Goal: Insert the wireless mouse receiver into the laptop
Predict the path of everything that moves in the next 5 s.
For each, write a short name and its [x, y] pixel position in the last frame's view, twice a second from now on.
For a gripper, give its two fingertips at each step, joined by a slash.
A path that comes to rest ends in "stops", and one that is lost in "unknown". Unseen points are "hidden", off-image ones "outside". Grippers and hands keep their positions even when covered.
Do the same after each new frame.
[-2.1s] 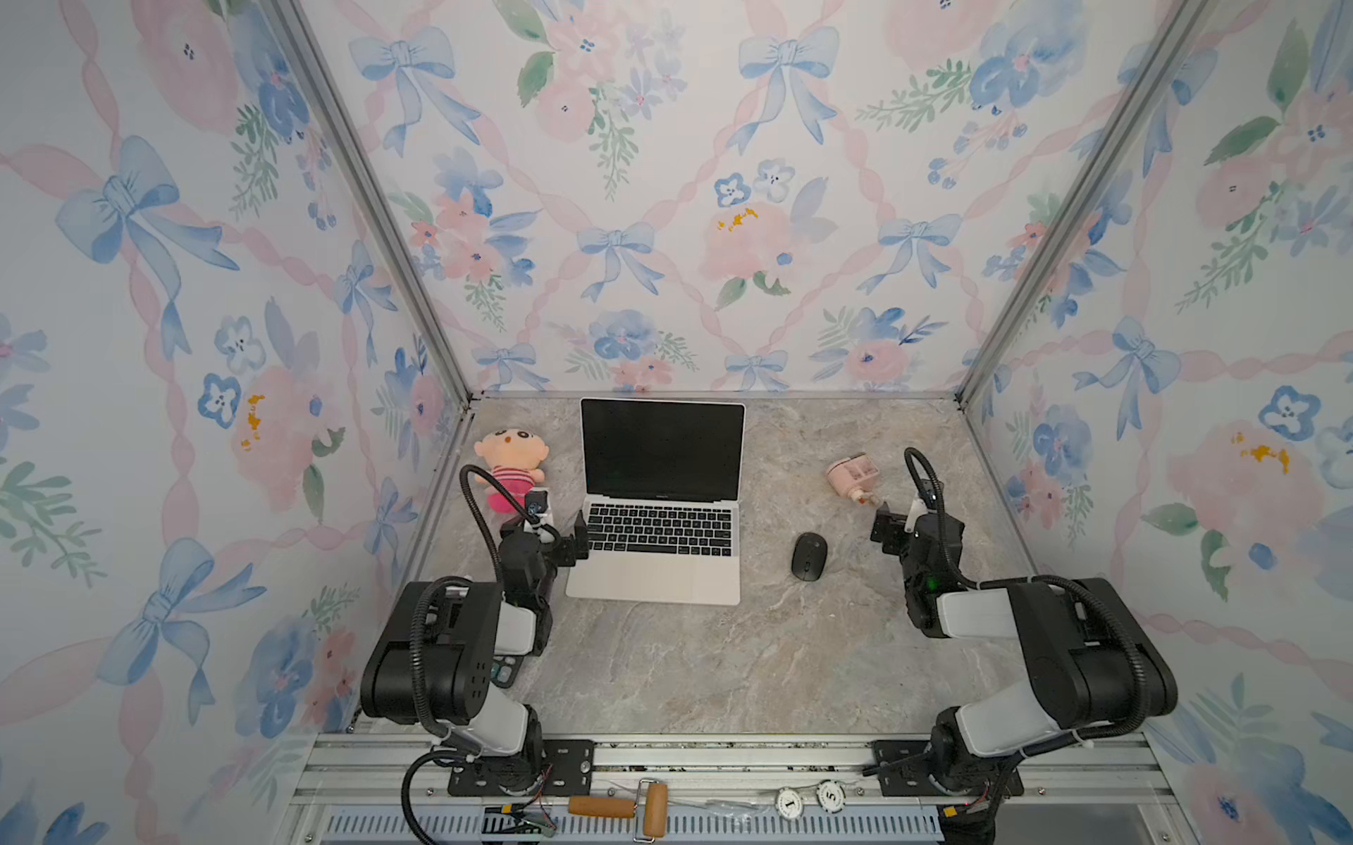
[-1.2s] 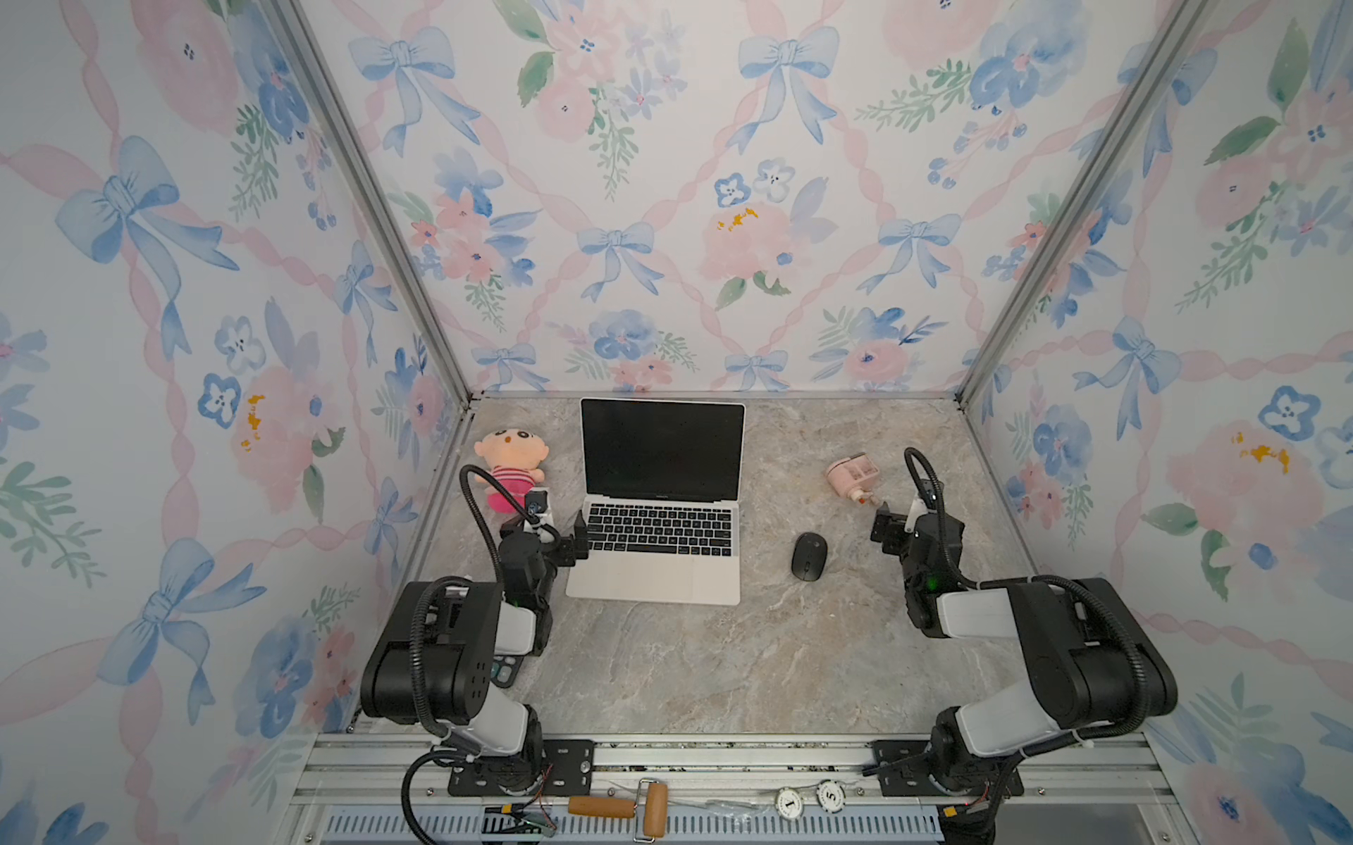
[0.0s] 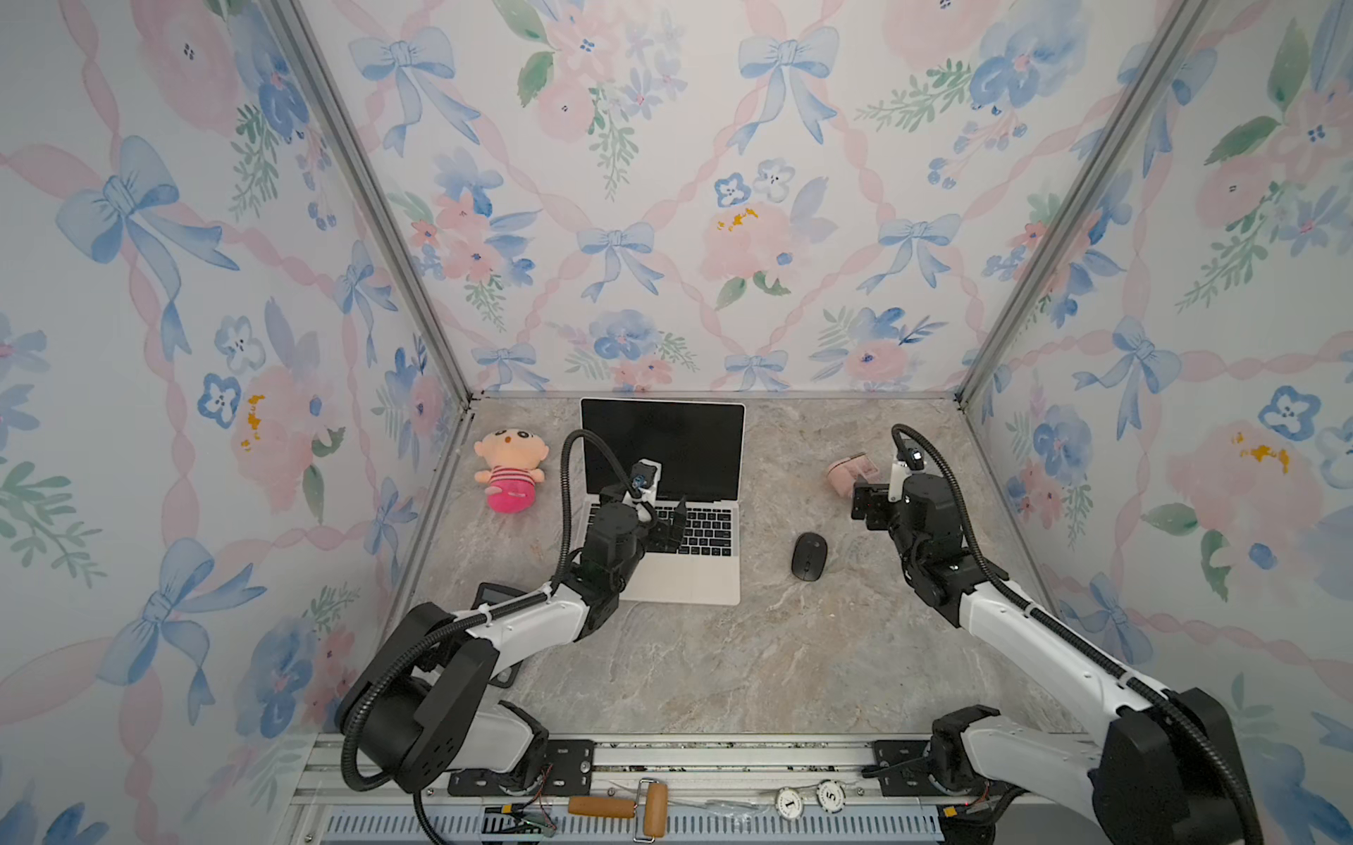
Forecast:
black wireless mouse: [808, 556] hidden hidden hidden [772, 563] [715, 542] [692, 558] [685, 560] [679, 560] [672, 558] [683, 545]
robot's left gripper: [636, 483]/[685, 499] [785, 533]/[829, 563] [797, 540]/[841, 565] [802, 544]/[831, 562] [768, 537]/[790, 556] [717, 527]/[736, 547] [698, 556]/[713, 569] [699, 565]/[714, 576] [699, 570]/[712, 580] [695, 563]/[714, 578] [672, 490]/[696, 540]
robot's right gripper: [861, 478]/[918, 477] [861, 501]/[915, 504] [863, 520]/[917, 523] [864, 519]/[919, 518] [823, 527]/[872, 506] [772, 566]/[806, 518] [731, 592]/[745, 536] [689, 593]/[694, 548] [691, 589]/[694, 554] [694, 578]/[695, 559] [731, 552]/[735, 533]

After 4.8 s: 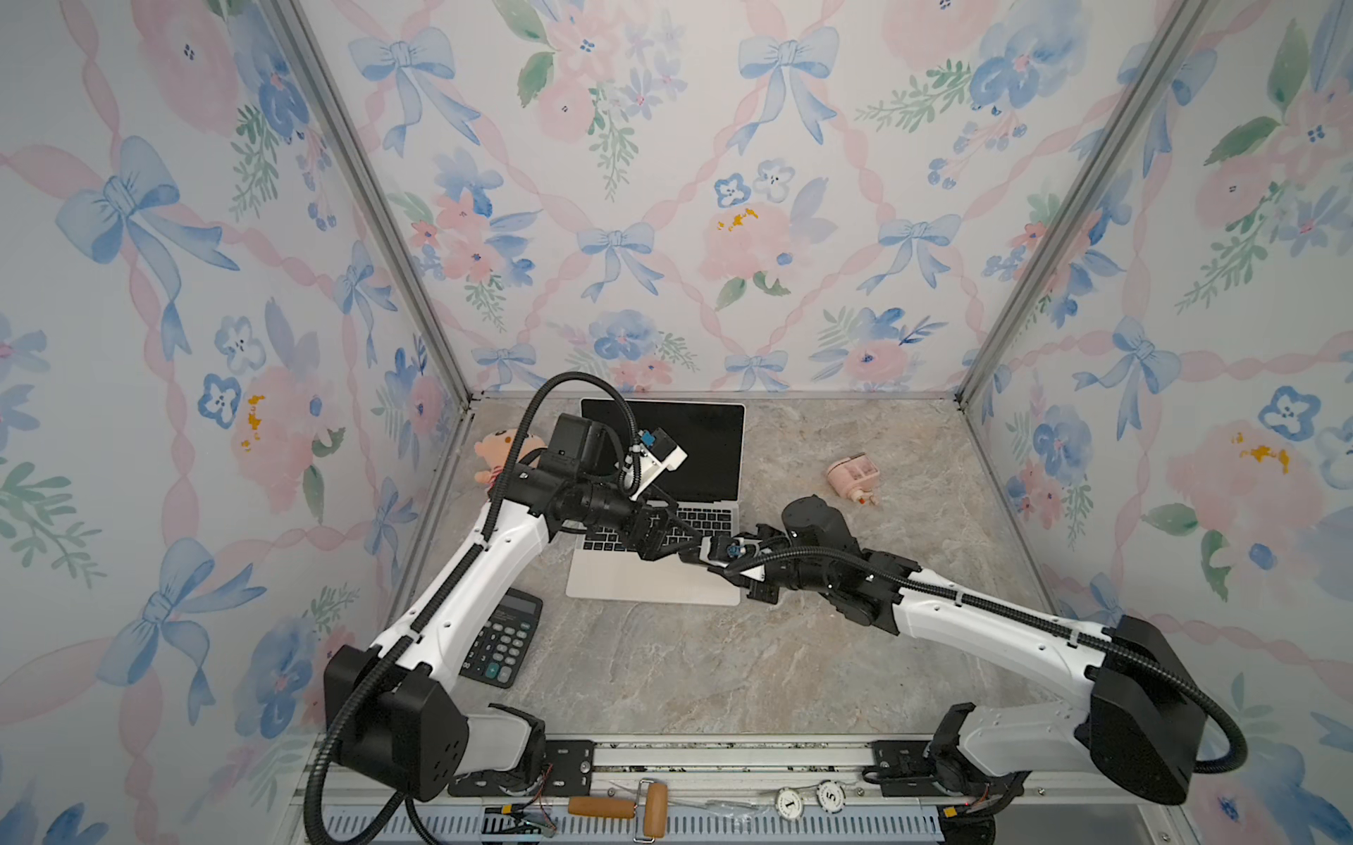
black wireless mouse: [666, 539] [702, 552] [725, 560] [723, 564] [721, 562] [706, 537] [711, 537] [711, 532] stops
robot's left gripper: [679, 509]/[701, 539] [717, 526]/[732, 585] [738, 545]/[742, 567] [738, 544]/[744, 576] [740, 557]/[741, 566] [702, 525]/[707, 527] [706, 532]/[711, 530] [705, 523]/[708, 520] stops
robot's right gripper: [711, 568]/[714, 548] [739, 569]/[740, 550] [741, 578]/[742, 558] [737, 580]/[738, 561] [739, 585]/[739, 567] [750, 527]/[775, 497] [723, 538]/[751, 535] [719, 532]/[738, 534] [720, 531]/[731, 533] stops

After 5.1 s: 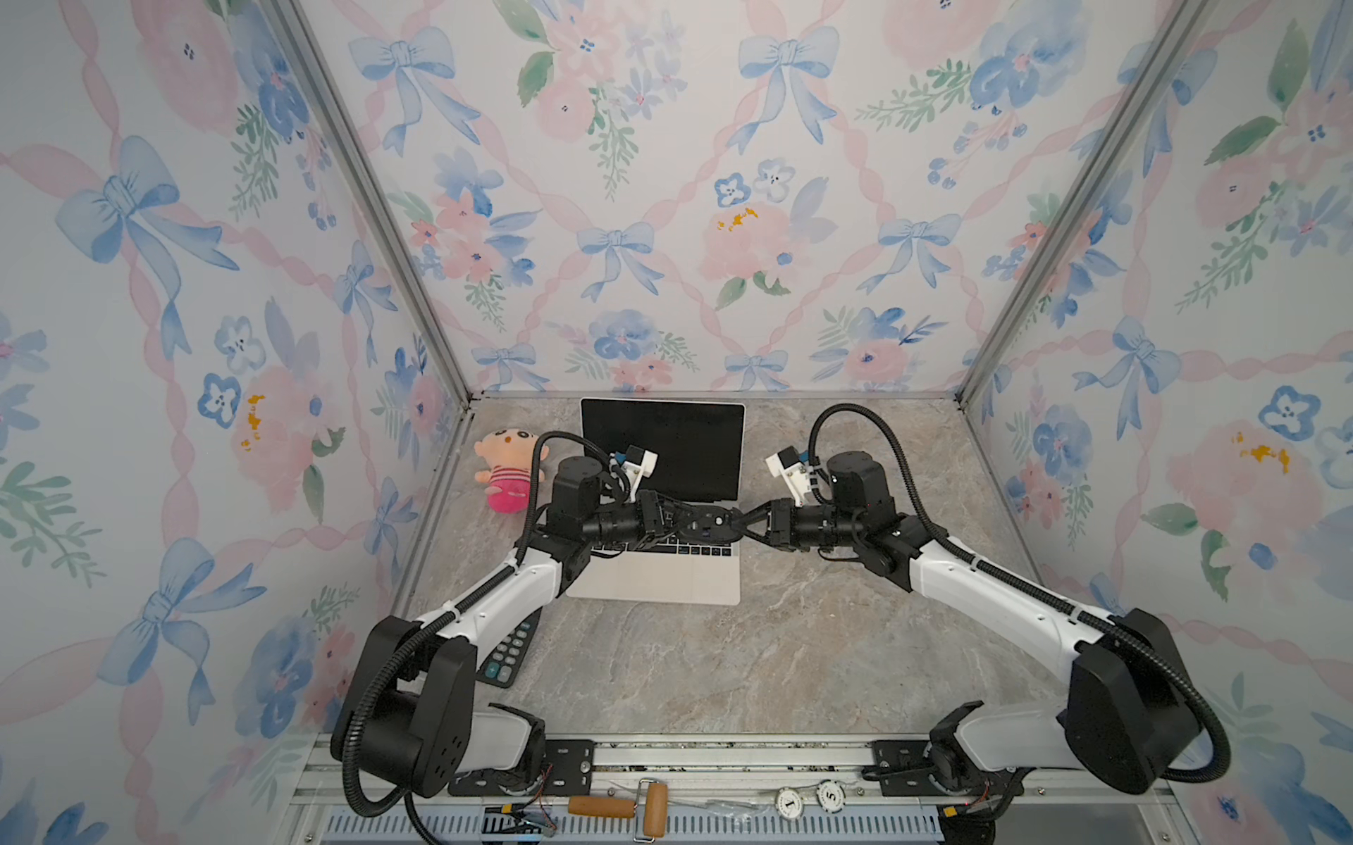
black wireless mouse: [710, 524] [703, 529] [707, 560] [708, 581] [723, 602] [729, 613] [725, 621] [725, 621] [722, 619] stops
black mouse battery cover: [736, 524] [739, 526] [808, 546] [827, 565] hidden hidden hidden hidden hidden hidden hidden
robot's left gripper: [696, 518]/[700, 515] [694, 525]/[697, 521] [698, 550]/[703, 547] [704, 575]/[710, 573] [721, 595]/[727, 593] [723, 609]/[728, 606] [719, 618]/[725, 615] [720, 617]/[726, 614] [717, 615]/[722, 612] stops
robot's right gripper: [731, 526]/[737, 528] [734, 523]/[735, 523] [813, 534]/[815, 534] [817, 562]/[827, 560] [793, 560]/[820, 559] [739, 600]/[763, 606] [727, 601]/[749, 609] [727, 606]/[749, 614] [721, 605]/[742, 615] [716, 608]/[737, 620] [718, 585]/[730, 598]

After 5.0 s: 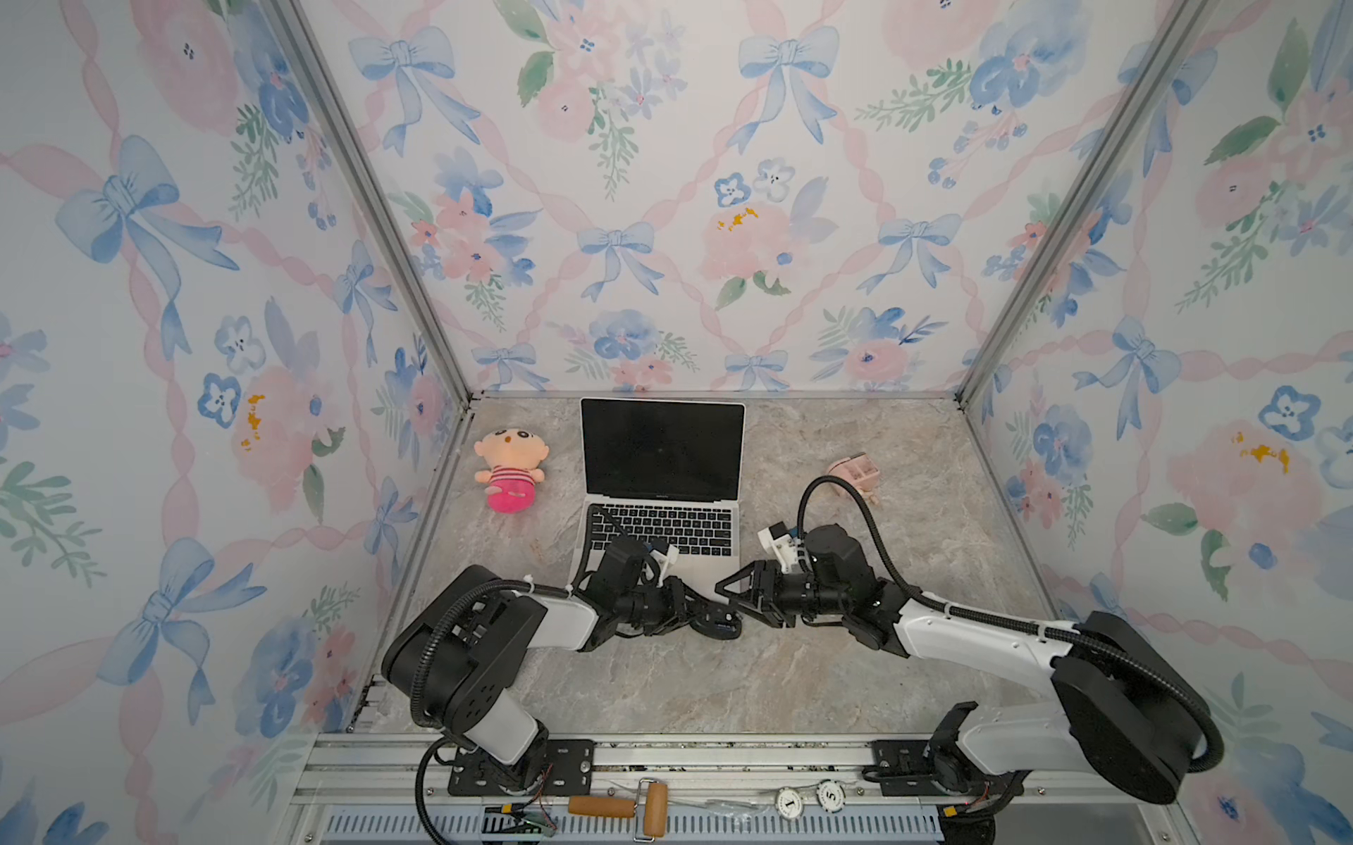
black wireless mouse: [712, 617] [710, 617] [689, 638] [675, 645] stops
robot's left gripper: [707, 614]/[712, 610] [705, 613]/[710, 609] [684, 634]/[690, 631] [666, 640]/[677, 634] [628, 620]/[652, 606] [612, 601]/[625, 590] [610, 569]/[621, 560] [600, 570]/[617, 559] [587, 589]/[608, 576] stops
robot's right gripper: [717, 588]/[730, 601] [747, 592]/[766, 599] [746, 615]/[765, 612] [751, 609]/[768, 606] [750, 598]/[765, 596] [740, 594]/[754, 592] [737, 598]/[749, 595] [747, 593]/[760, 589] [746, 621]/[765, 612] [748, 628]/[764, 620] [750, 626]/[758, 622]

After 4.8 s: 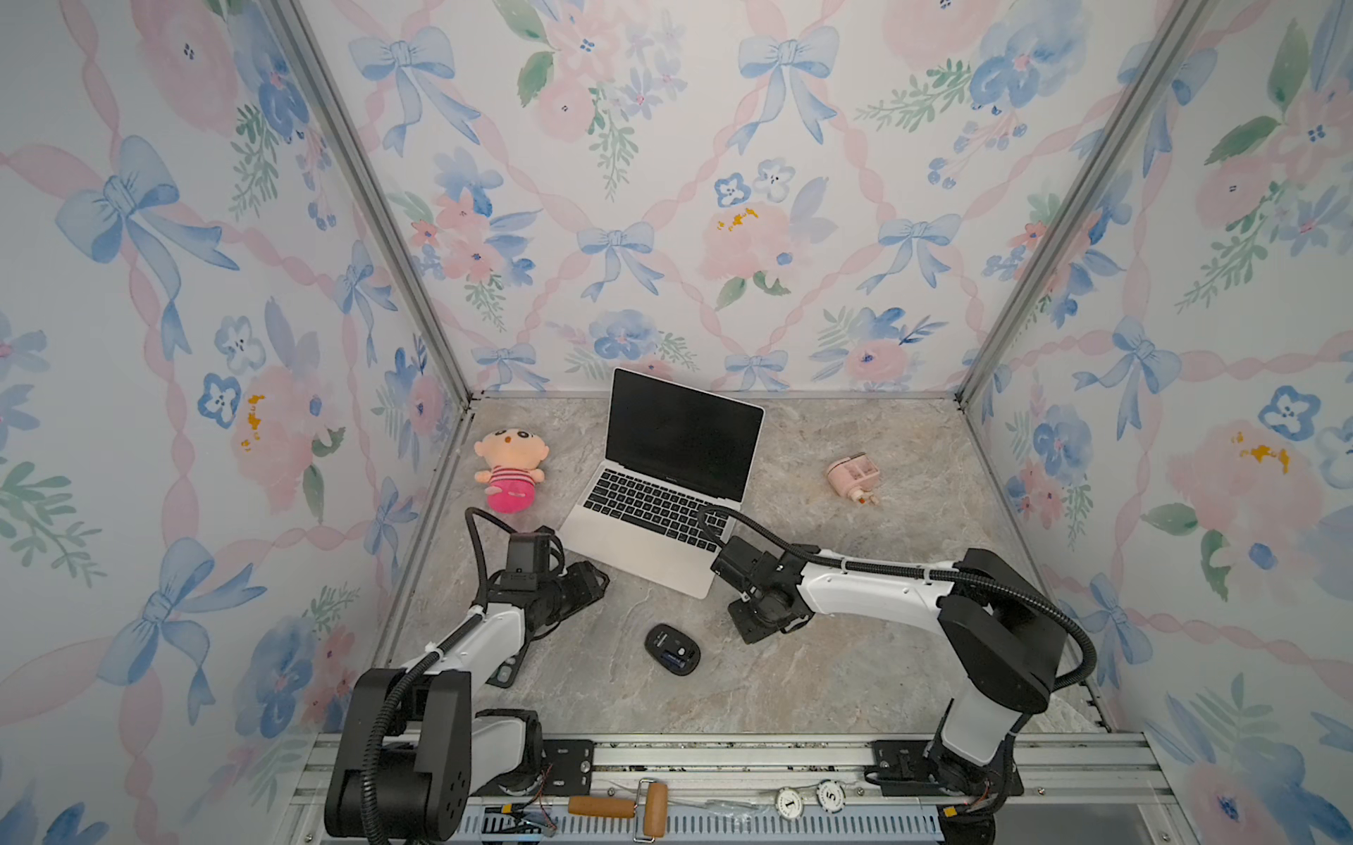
robot's left gripper: [586, 593]/[607, 580] [587, 572]/[609, 559] [592, 514]/[613, 502] [591, 488]/[611, 476] [593, 474]/[611, 462] [594, 474]/[612, 462] [591, 478]/[609, 466] [587, 488]/[606, 476] [601, 499]/[622, 488] [598, 515]/[619, 505] [598, 515]/[620, 506]
robot's right gripper: [749, 626]/[758, 622] [757, 619]/[765, 614] [761, 566]/[767, 560] [742, 541]/[748, 534] [742, 537]/[748, 530] [742, 539]/[753, 530] [741, 533]/[747, 529] [756, 567]/[763, 563] [734, 599]/[754, 595] [752, 577]/[754, 577] [745, 570]/[745, 570]

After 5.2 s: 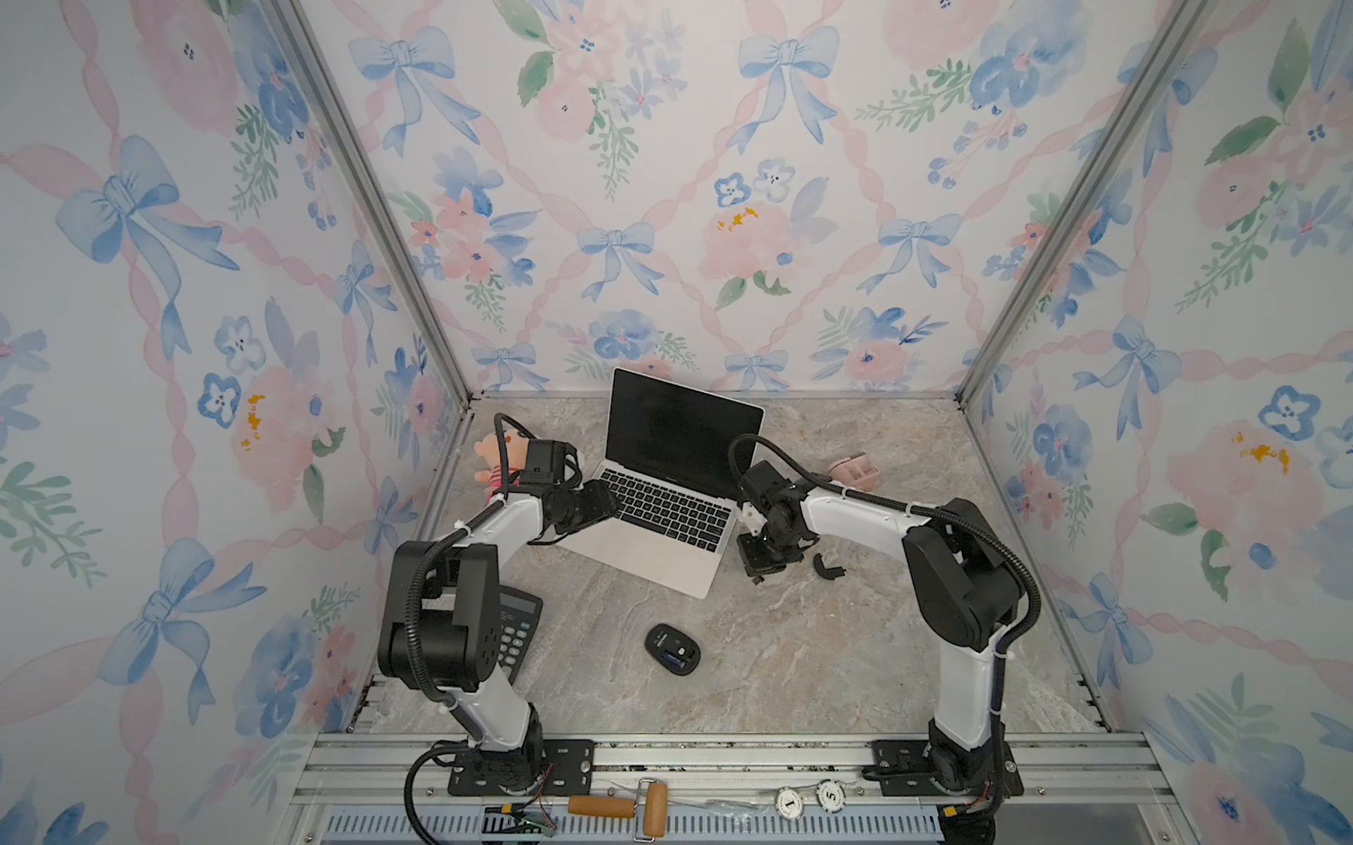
robot's left gripper: [598, 514]/[620, 504] [598, 514]/[620, 504] [598, 508]/[620, 498] [599, 508]/[621, 498] [599, 508]/[621, 499] [598, 507]/[620, 498] [596, 507]/[618, 498] [583, 488]/[604, 478] [581, 476]/[601, 465] stops
robot's right gripper: [753, 573]/[753, 573] [765, 582]/[766, 582] [767, 576]/[774, 571] [767, 592]/[776, 576] [768, 598]/[776, 583] [767, 597]/[773, 586] [766, 594]/[770, 588] [767, 581]/[771, 576] [757, 559]/[761, 554] [744, 540]/[749, 535] [742, 534]/[746, 529]

